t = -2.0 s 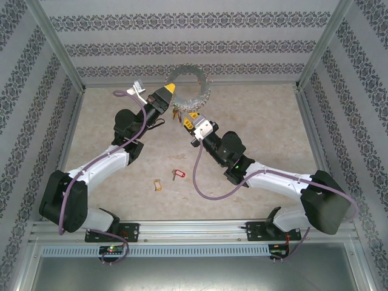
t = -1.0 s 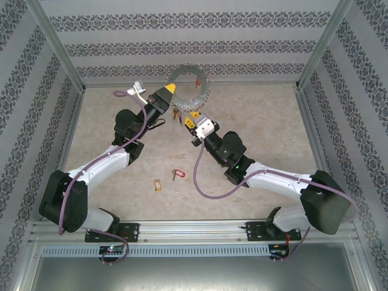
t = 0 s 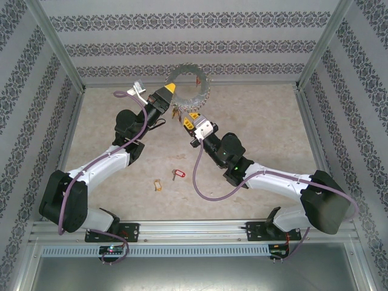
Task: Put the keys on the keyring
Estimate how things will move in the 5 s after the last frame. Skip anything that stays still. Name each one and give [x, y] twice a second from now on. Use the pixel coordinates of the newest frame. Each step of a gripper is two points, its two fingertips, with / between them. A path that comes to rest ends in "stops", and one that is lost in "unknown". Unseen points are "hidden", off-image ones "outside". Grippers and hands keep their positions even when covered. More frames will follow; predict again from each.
large metal keyring disc with keys: [188, 87] [187, 87] [188, 88] [188, 88] [187, 87] [186, 96] [199, 124] [205, 151] [203, 159] stops
robot's left gripper: [173, 86]/[173, 85] [173, 86]/[173, 85] [173, 86]/[173, 85] [173, 86]/[173, 86] [172, 86]/[173, 86] [171, 90]/[172, 88] [170, 113]/[174, 108] [162, 122]/[169, 118] [159, 123]/[169, 122] [180, 128]/[185, 135] [192, 143]/[192, 151]
robot's right gripper: [186, 117]/[189, 114] [187, 115]/[191, 112] [188, 115]/[192, 111] [188, 111]/[192, 109] [188, 110]/[190, 108] [189, 111]/[190, 111] [200, 119]/[200, 119] [212, 142]/[212, 141] [205, 164]/[205, 163] [204, 160]/[204, 160] [203, 154]/[203, 153]

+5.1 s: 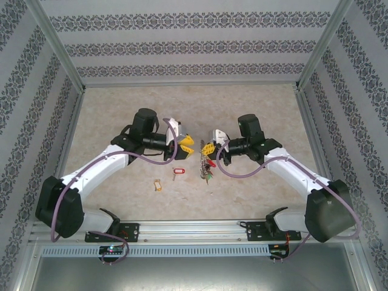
large metal keyring disc with keys: [204, 159] [201, 158] [196, 159] [198, 158] [199, 158] [199, 158] [199, 158] [199, 158] [199, 156] [195, 146] [176, 125]
robot's left gripper: [194, 144]/[194, 152] [199, 148]/[198, 156] [198, 148]/[198, 153] [198, 151]/[198, 151] [199, 151]/[199, 151] [198, 150]/[199, 151] [199, 150]/[199, 154] [199, 150]/[199, 154] [199, 151]/[199, 151] [197, 143]/[197, 143] [174, 115]/[174, 115]
robot's right gripper: [202, 153]/[202, 153] [200, 152]/[200, 152] [199, 152]/[199, 151] [199, 152]/[199, 152] [200, 152]/[200, 151] [201, 151]/[201, 151] [201, 152]/[201, 151] [200, 151]/[200, 151] [200, 151]/[200, 150] [206, 149]/[207, 144] [186, 174]/[187, 169]

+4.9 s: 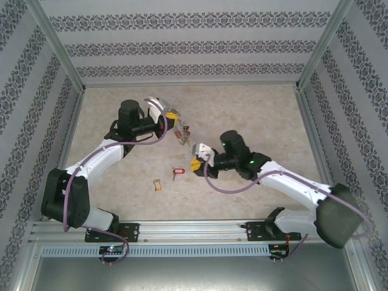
large metal keyring disc with keys: [179, 127] [160, 118] [147, 113] [153, 118] [159, 123] [170, 134] [171, 137] [173, 139] [174, 141] stops
key with red tag: [178, 173] [178, 173] [178, 173] [192, 174] [205, 176] [215, 175] stops
robot's left gripper: [178, 118]/[178, 118] [156, 106]/[156, 106] [144, 101]/[144, 101] [143, 101]/[143, 101] [151, 105]/[151, 105] [169, 125]/[169, 125] [170, 128]/[171, 129] [173, 131]/[173, 131] stops
robot's right gripper: [191, 169]/[191, 164] [170, 165]/[174, 161] [170, 166]/[175, 164] [172, 169]/[176, 167] [195, 169]/[195, 169] [219, 168]/[219, 168] stops

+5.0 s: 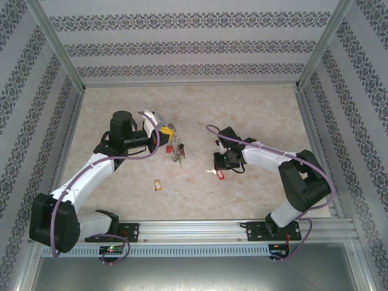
large metal keyring disc with keys: [175, 142] [176, 142] [176, 143] [185, 152] [198, 164] [203, 166] [203, 165] [205, 166] [203, 164] [206, 164] [206, 166]
key with red tag: [217, 174] [217, 174] [218, 172] [225, 168] [218, 168] [209, 167] [207, 164] [207, 163] [207, 162] [210, 161] [212, 163]
robot's left gripper: [174, 133]/[174, 134] [174, 133]/[174, 134] [174, 134]/[174, 134] [184, 144]/[184, 144] [198, 159]/[198, 159] [204, 160]/[204, 160] [204, 159]/[204, 160] [205, 160]/[205, 160] [205, 158]/[205, 159] stops
robot's right gripper: [218, 166]/[218, 166] [217, 167]/[219, 167] [218, 167]/[218, 167] [219, 152]/[219, 151] [216, 161]/[216, 161] [209, 161]/[210, 161] [206, 157]/[206, 157] [205, 157]/[205, 156] [207, 153]/[207, 153] [211, 151]/[211, 151] [212, 153]/[212, 152]

